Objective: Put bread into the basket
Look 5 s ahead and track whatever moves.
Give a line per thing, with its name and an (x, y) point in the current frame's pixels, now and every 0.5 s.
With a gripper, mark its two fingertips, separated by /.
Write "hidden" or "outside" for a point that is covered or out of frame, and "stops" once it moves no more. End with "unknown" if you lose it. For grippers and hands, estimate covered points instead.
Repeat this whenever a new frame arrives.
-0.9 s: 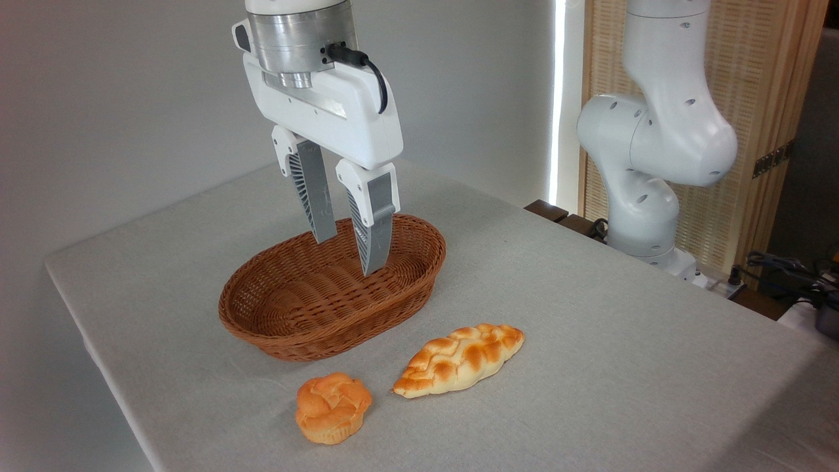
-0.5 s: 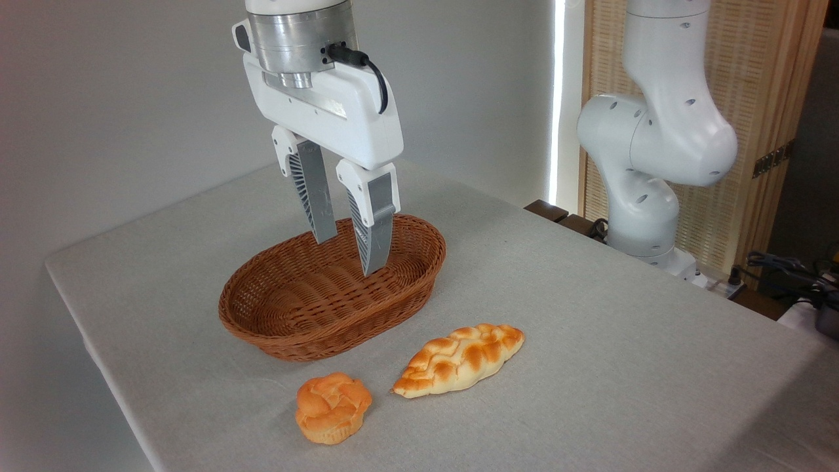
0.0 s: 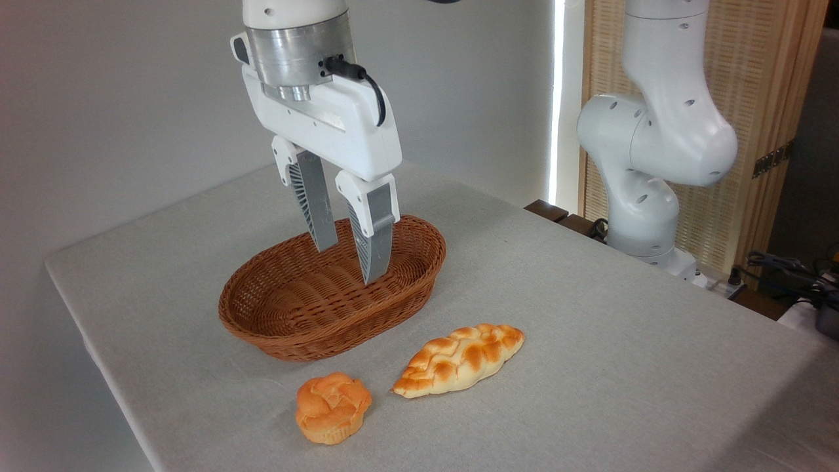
round orange bread roll: (333, 408) (333, 408) (330, 408) (327, 406) (329, 408) (337, 353) (313, 286) (299, 292) (319, 305) stops
robot gripper: (328, 248)/(375, 281) (290, 309)/(336, 346) (304, 364)/(346, 406) (310, 387)/(345, 432) (317, 391)/(336, 420) (323, 337)/(341, 358) (299, 271)/(318, 290) (284, 277)/(305, 297) (275, 278)/(308, 306) (281, 241)/(326, 277) (317, 229)/(367, 266)

